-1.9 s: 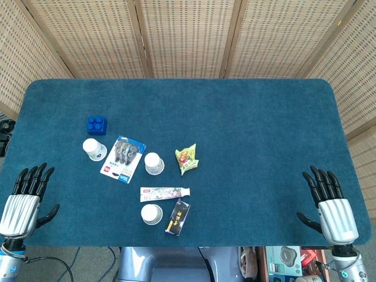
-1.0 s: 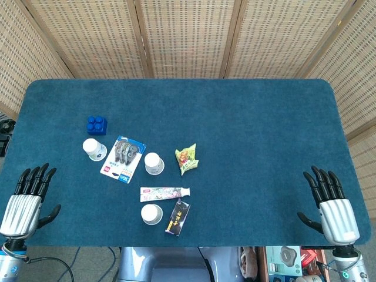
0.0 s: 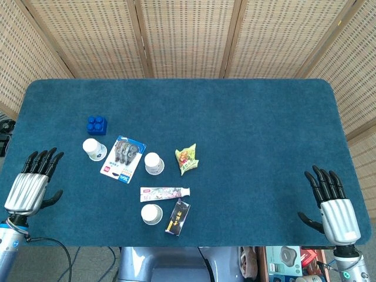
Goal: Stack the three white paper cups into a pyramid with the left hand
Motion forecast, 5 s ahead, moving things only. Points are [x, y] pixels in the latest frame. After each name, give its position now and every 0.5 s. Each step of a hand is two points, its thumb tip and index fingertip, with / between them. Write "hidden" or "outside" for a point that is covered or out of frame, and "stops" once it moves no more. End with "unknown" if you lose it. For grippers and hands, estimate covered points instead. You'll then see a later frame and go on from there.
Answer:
white paper cup: [95, 149] [95, 149] [95, 149] [95, 149] [95, 149] [95, 150] [95, 151] [97, 159] [104, 182] [107, 202] [115, 211]
left robot hand: [62, 191]/[63, 153] [62, 174]/[63, 135] [71, 163]/[73, 126] [77, 161]/[79, 129] [84, 160]/[86, 133] [88, 159]/[92, 135] [88, 160]/[92, 137] [89, 168]/[96, 143] [94, 192]/[103, 167] [97, 211]/[108, 186] [105, 220]/[118, 197]
right robot hand: [298, 213]/[305, 172] [298, 212]/[305, 172] [299, 211]/[306, 171] [300, 210]/[308, 170] [300, 210]/[308, 169] [300, 210]/[309, 169] [301, 209]/[310, 169] [300, 210]/[309, 169] [301, 210]/[310, 169] [302, 210]/[312, 169] [303, 209]/[314, 169]

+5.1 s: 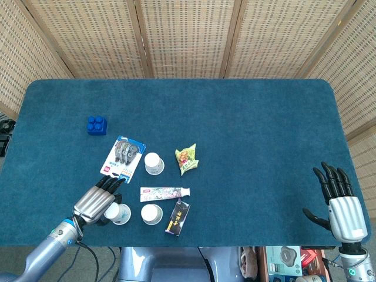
white paper cup: [117, 213] [126, 212] [130, 212] stops
white paper cup: [154, 163] [154, 163] [154, 163] [154, 163] [154, 163] [154, 163] [154, 163] [154, 163] [154, 163] [154, 165] [150, 173]
left robot hand: [107, 221]/[120, 199] [116, 221]/[129, 197] [121, 222]/[133, 198] [120, 220]/[137, 189] [118, 197]/[134, 160] [130, 169]/[143, 135] [139, 170]/[151, 137] [143, 171]/[153, 142] [147, 172]/[156, 146] [148, 173]/[155, 147] [141, 182]/[152, 155]
right robot hand: [303, 209]/[314, 169] [303, 210]/[313, 169] [303, 210]/[314, 169] [304, 209]/[314, 169] [304, 209]/[315, 168] [305, 208]/[318, 167] [308, 207]/[322, 166] [309, 206]/[324, 165] [310, 206]/[324, 165] [309, 206]/[323, 165] [307, 208]/[320, 166]

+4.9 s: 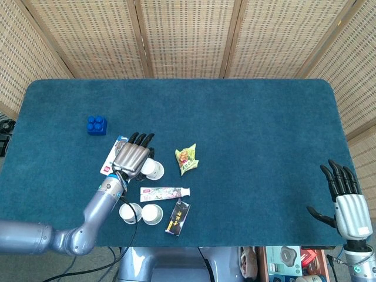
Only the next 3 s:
white paper cup: [152, 169] [141, 190] [135, 206] [137, 209] stops
left robot hand: [143, 177]/[153, 151] [131, 199]/[145, 173] [125, 214]/[141, 188] [127, 218]/[143, 192] [129, 216]/[147, 187] [129, 212]/[149, 176] [110, 206]/[122, 166]

